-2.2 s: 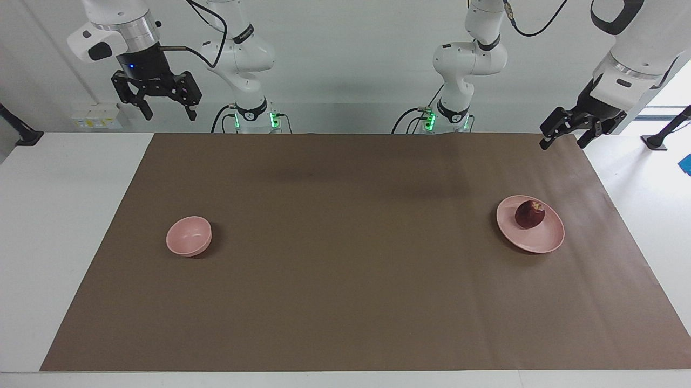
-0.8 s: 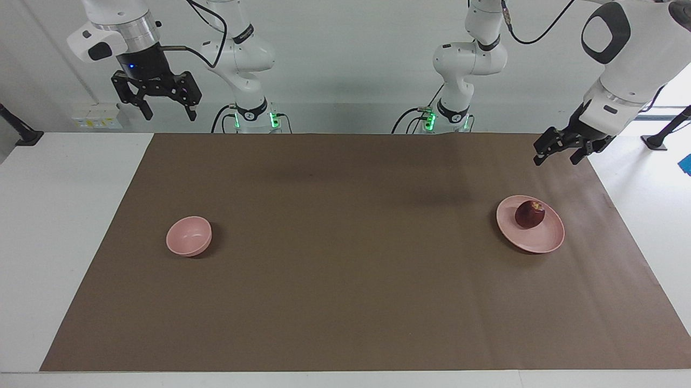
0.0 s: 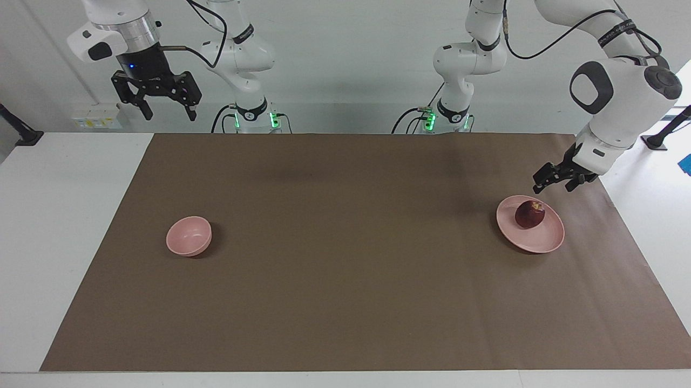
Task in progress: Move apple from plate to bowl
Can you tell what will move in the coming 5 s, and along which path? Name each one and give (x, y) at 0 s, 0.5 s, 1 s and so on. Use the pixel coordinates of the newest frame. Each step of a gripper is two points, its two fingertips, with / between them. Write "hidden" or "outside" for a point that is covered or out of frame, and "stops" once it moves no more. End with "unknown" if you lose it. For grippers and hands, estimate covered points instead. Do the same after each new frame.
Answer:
dark red apple: (529, 214) (529, 214) (529, 214) (529, 214) (529, 214) (526, 213) (493, 201) (456, 187) (415, 168) (388, 154) (355, 145)
robot's left gripper: (537, 192)/(567, 190) (535, 211)/(563, 210) (525, 216)/(552, 215) (518, 217)/(545, 217) (519, 218)/(540, 217) (516, 216)/(537, 216) (493, 208)/(509, 207) (450, 192)/(458, 186) (412, 175)/(418, 167) (387, 161)/(392, 154) (352, 151)/(354, 142)
robot's right gripper: (149, 115)/(190, 116) (149, 115)/(190, 116) (149, 115)/(190, 116) (149, 115)/(190, 116) (149, 115)/(190, 116) (149, 115)/(190, 116) (149, 115)/(190, 116) (170, 116)/(209, 112) (219, 139)/(248, 125) (261, 143)/(281, 125) (303, 148)/(319, 130)

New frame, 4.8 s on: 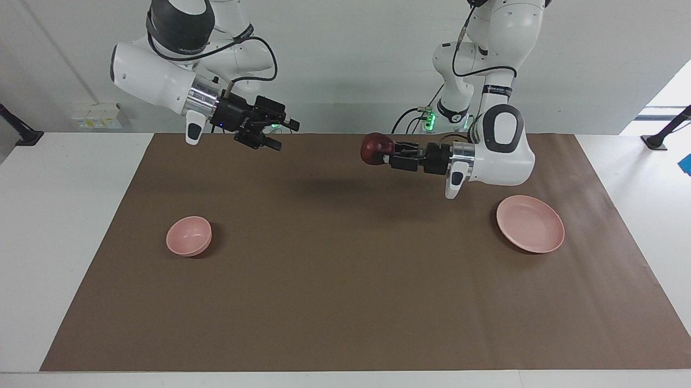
dark red apple: (376, 149) (334, 141) (327, 136) (316, 135) (306, 135) (305, 135) (298, 140) (268, 159) (219, 186) (189, 218) (184, 239)
robot's left gripper: (374, 156)/(377, 148) (333, 150)/(336, 140) (327, 146)/(329, 134) (315, 144)/(317, 132) (305, 142)/(308, 131) (304, 142)/(307, 131) (305, 149)/(308, 135) (347, 182)/(352, 170) (378, 198)/(391, 189) (412, 196)/(434, 191) (475, 198)/(504, 196)
robot's right gripper: (283, 146)/(299, 128) (316, 142)/(330, 122) (300, 149)/(315, 126) (301, 149)/(316, 126) (303, 147)/(317, 125) (303, 147)/(316, 127) (298, 149)/(312, 132) (258, 170)/(276, 157) (199, 193)/(227, 186) (166, 229)/(197, 221) (166, 248)/(197, 238)

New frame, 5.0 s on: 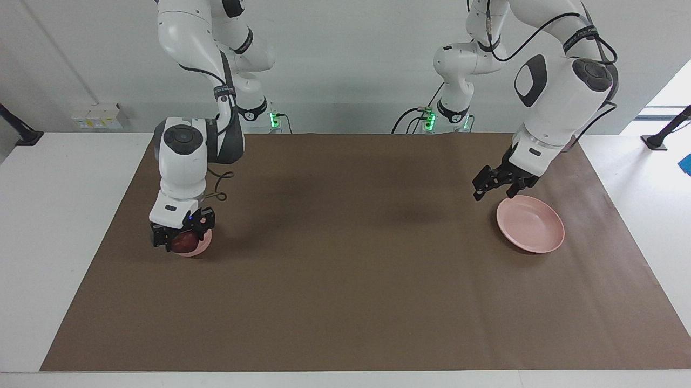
robot's left gripper: (479, 198)/(510, 196) (527, 184)/(562, 184) (533, 155)/(569, 154) (526, 150)/(561, 149) stops
robot's right gripper: (166, 248)/(197, 238) (169, 250)/(198, 240) (169, 249)/(197, 239) (169, 247)/(197, 236) (170, 246)/(198, 235) (168, 246)/(199, 234) (166, 245)/(200, 233) (165, 226)/(203, 216) (155, 170)/(195, 169) (173, 143)/(212, 143) (151, 111)/(192, 112)

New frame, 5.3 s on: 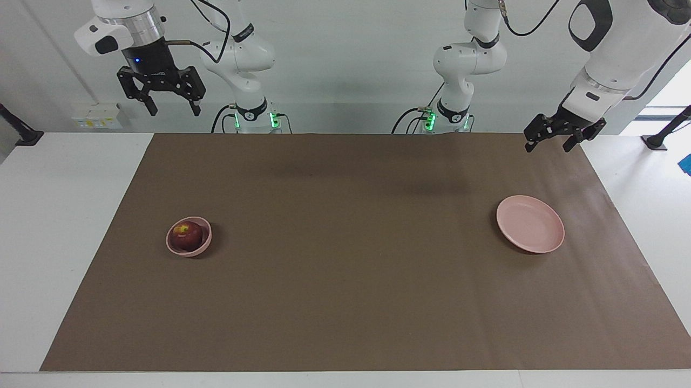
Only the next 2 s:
robot's right gripper: (153, 111)/(194, 112) (138, 113)/(179, 114) (141, 114)/(181, 114) (147, 112)/(187, 112) (147, 112)/(187, 112)

